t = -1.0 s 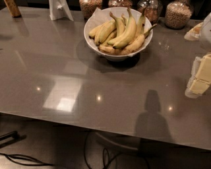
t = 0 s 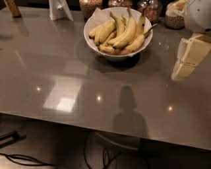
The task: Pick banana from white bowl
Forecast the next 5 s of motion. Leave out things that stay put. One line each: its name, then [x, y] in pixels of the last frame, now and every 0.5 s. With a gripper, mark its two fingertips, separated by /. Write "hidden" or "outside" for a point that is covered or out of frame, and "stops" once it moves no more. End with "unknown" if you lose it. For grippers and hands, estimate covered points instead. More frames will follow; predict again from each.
robot gripper: [174, 79]/[167, 14] [164, 69]/[146, 1] [163, 67]/[144, 0] [156, 56]/[133, 0] [151, 49]/[125, 0] [148, 44]/[119, 0] [145, 41]/[113, 0] [142, 39]/[109, 1] [138, 37]/[107, 3] [132, 35]/[112, 12] [131, 33]/[115, 17]

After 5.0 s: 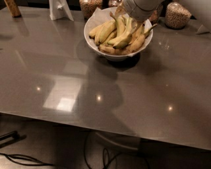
yellow banana: [126, 32] [127, 32] [127, 32] [127, 33] [127, 33] [127, 34] [127, 34] [122, 34] [125, 34] [132, 33] [141, 34]
robot gripper: [131, 33]/[115, 17] [132, 33]/[116, 17] [135, 35]/[118, 20] [136, 37]/[119, 23] [136, 38]/[118, 25] [134, 39]/[117, 27] [133, 39]/[115, 28] [129, 39]/[117, 30] [133, 39]/[123, 28] [141, 40]/[132, 27] [148, 41]/[140, 26]

